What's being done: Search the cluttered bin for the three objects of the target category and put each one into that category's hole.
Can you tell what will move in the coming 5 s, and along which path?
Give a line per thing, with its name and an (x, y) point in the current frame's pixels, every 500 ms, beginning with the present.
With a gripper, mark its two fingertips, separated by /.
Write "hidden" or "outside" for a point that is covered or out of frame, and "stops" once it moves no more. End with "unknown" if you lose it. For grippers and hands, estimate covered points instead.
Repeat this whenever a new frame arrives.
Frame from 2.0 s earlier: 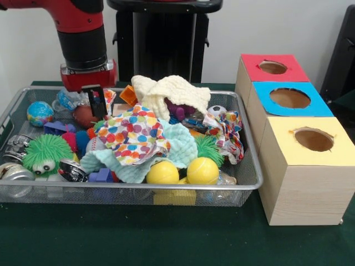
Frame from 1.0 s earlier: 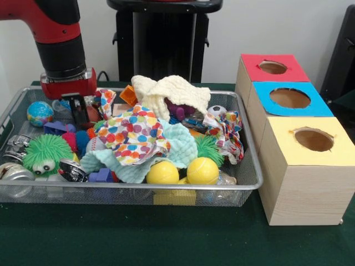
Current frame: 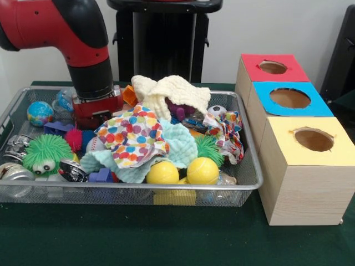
large polka-dot paper: (134, 136) (134, 136) (134, 137) (135, 137) (141, 135) (144, 132) stops
cream cloth: (169, 95) (169, 95) (169, 95) (171, 96) (179, 95) (188, 93) (193, 90) (197, 86) (199, 84) (206, 82) (211, 83)
purple knobbly toy: (180, 108) (180, 108) (180, 108) (181, 108) (186, 107) (190, 104) (192, 101) (195, 100) (196, 98) (197, 95) (199, 96)
orange toy block: (131, 96) (130, 96) (132, 96) hidden (125, 100) (125, 101) (127, 102) (131, 103) (133, 102) stops
crushed plastic bottle: (67, 102) (66, 103) (63, 110) (61, 112) stops
wooden cube: (122, 114) (123, 114) hidden hidden (111, 114) stops
blue spiky toy: (173, 122) (173, 122) (173, 122) (173, 122) hidden (177, 123) (178, 120) (179, 116) stops
robot gripper: (103, 145)/(109, 140) (101, 151)/(109, 145) (108, 151)/(115, 145) (119, 149)/(125, 144) (137, 144)/(141, 139) (147, 137)/(151, 132) (153, 131)/(156, 126) (160, 126)/(163, 121) (161, 122)/(164, 117) (163, 118)/(167, 114) (163, 116)/(166, 112)

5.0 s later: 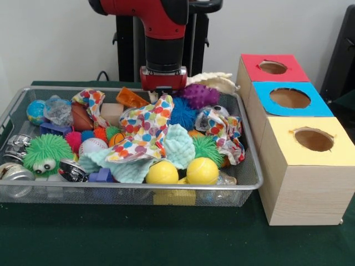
large polka-dot paper: (144, 131) (144, 131) (144, 131) (144, 131) (144, 131) (145, 131) (149, 132) (168, 131) (196, 127) (231, 116) (225, 113)
mint green cloth: (142, 153) (142, 153) (142, 153) (142, 153) (143, 153) (144, 153) (145, 154) (155, 154) (172, 152) (198, 145) (199, 143)
cream cloth: (211, 83) (194, 84) (186, 87) stops
purple knobbly toy: (199, 96) (192, 99) (192, 100) (191, 100) (191, 101) (191, 101) (191, 101) (191, 100) (191, 98) (186, 96) (186, 96)
orange toy block: (133, 99) (112, 95) (99, 114) (94, 119) hidden hidden hidden (97, 117) stops
small polka-dot paper: (90, 106) (83, 110) (66, 115) (60, 119) (61, 118) (70, 117) (75, 117) (77, 119) stops
brown toy football: (80, 118) (74, 120) (53, 127) (43, 128) (44, 128) (54, 127) stops
crushed plastic bottle: (58, 111) (50, 111) (30, 116) stops
wooden cube: (112, 114) (103, 116) (85, 120) (73, 128) (72, 130) hidden hidden (98, 126) stops
small orange basketball: (121, 145) (121, 145) (120, 146) (121, 147) (124, 147) hidden hidden hidden (143, 148) (151, 149) (153, 149)
multicoloured spiky caterpillar toy: (93, 137) (90, 138) (89, 139) (87, 142) (87, 144) (90, 149) (94, 150) (98, 151) stops
silver soda can: (130, 119) (125, 120) (123, 121) (119, 120) (119, 120) (125, 117) hidden hidden (125, 119) stops
blue spiky toy: (180, 114) (177, 117) (176, 117) (176, 117) (176, 117) (175, 117) (168, 119) (162, 120) (154, 123) (157, 121) (156, 122)
crumpled polka-dot paper: (226, 136) (226, 135) (226, 135) (226, 135) (226, 135) (226, 135) (226, 135) (227, 134) (230, 132) hidden (233, 136)
robot gripper: (163, 116)/(166, 112) (136, 121)/(140, 116) (104, 133)/(108, 128) (90, 149)/(96, 144) (91, 155)/(97, 149) (102, 164)/(108, 159) (117, 167)/(122, 162) (139, 165)/(144, 160) (171, 158)/(176, 153) (205, 142)/(211, 138) (200, 135)/(205, 131)

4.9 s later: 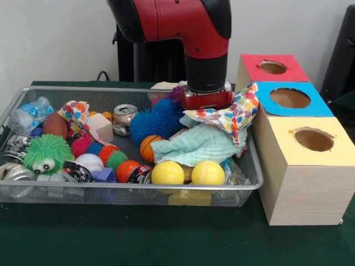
blue spiky toy: (156, 122) (155, 123) (148, 125) stops
robot gripper: (204, 136)/(210, 132) (175, 131)/(180, 127) (114, 123)/(120, 121) (83, 120)/(90, 119) (74, 133)/(82, 132) (64, 157)/(72, 154) (63, 175)/(71, 171) (62, 182)/(72, 178) (61, 186)/(71, 181) (67, 182)/(75, 177) (81, 161)/(89, 156)

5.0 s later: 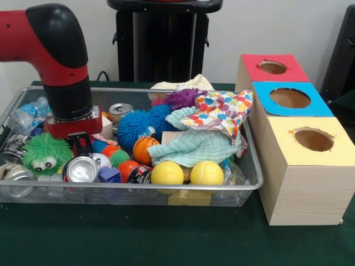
large polka-dot paper: (220, 114) (220, 114) (220, 114) (220, 114) (220, 114) (220, 114) (220, 113) (217, 110) (210, 107) (197, 108) (174, 112)
purple knobbly toy: (185, 100) (185, 100) (185, 100) (185, 100) (185, 100) (185, 100) (186, 100) (186, 101) (182, 102) (175, 102) (164, 101)
small orange basketball: (146, 150) (146, 150) (146, 150) (146, 150) (146, 150) (146, 150) (146, 150) (146, 150) (146, 150) (142, 152) (136, 155)
blue spiky toy: (147, 125) (147, 125) (147, 125) (147, 125) (147, 125) (147, 125) (147, 125) (147, 125) (147, 125) (141, 124) (131, 122)
crumpled polka-dot paper: (233, 136) (233, 136) (233, 136) (233, 136) (233, 136) (233, 136) (233, 136) (233, 135) (233, 134) (228, 130) (219, 125)
robot gripper: (81, 161)/(89, 156) (83, 147)/(91, 144) (87, 134)/(95, 132) (100, 123)/(108, 121) (133, 118)/(141, 117) (175, 113)/(182, 111) (199, 108)/(207, 106) (211, 116)/(219, 114) (210, 131)/(218, 128) (199, 138)/(206, 134) (178, 141)/(185, 138)

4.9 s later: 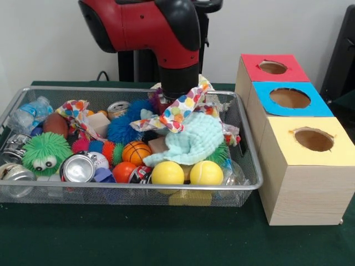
large polka-dot paper: (175, 111) (171, 113) (175, 111) (177, 108) (173, 109) (162, 109) (151, 110) (131, 140) (122, 155) stops
orange toy block: (94, 116) (80, 112) (80, 112) (82, 113) stops
robot gripper: (179, 141)/(186, 137) (175, 143)/(182, 139) (180, 136)/(187, 132) (191, 121)/(198, 118) (199, 96)/(205, 96) (185, 78)/(191, 79) (169, 75)/(174, 77) (182, 80)/(188, 81) (202, 92)/(209, 93) (211, 109)/(218, 109) (212, 125)/(219, 124)

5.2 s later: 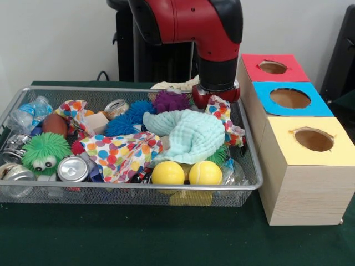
large polka-dot paper: (122, 155) (122, 155) (121, 155) (120, 156) (119, 156) (116, 155) (115, 155) (118, 157) (140, 144) (139, 137) (118, 154)
mint green cloth: (187, 137) (187, 137) (181, 136) (177, 136) (178, 136) stops
purple knobbly toy: (171, 103) (170, 103) (146, 100) (131, 98) (130, 99) (144, 104) (140, 104) stops
orange toy block: (83, 114) (83, 114) (70, 109) (49, 95) stops
small polka-dot paper: (75, 118) (75, 118) (73, 119) (68, 120) stops
brown toy football: (54, 126) (54, 126) (53, 126) (48, 125) stops
wooden cube: (96, 125) (96, 125) (92, 125) (81, 126) stops
silver soda can: (117, 110) (117, 110) (108, 110) (91, 110) (88, 110) (88, 110) hidden hidden (88, 110) stops
blue spiky toy: (130, 122) (130, 122) (120, 123) (107, 122) (104, 123) (105, 127) (108, 128) (109, 127) (108, 127) (109, 125) (109, 124)
crumpled polka-dot paper: (224, 121) (224, 121) (217, 117) (215, 118) (214, 118) (209, 117) stops
robot gripper: (212, 131)/(219, 130) (207, 134)/(215, 133) (179, 139)/(186, 138) (162, 143)/(170, 142) (147, 147)/(155, 145) (125, 151)/(134, 150) (98, 158)/(110, 157) (96, 158)/(106, 156) (141, 124)/(150, 123) (201, 98)/(212, 95) (226, 94)/(245, 90)

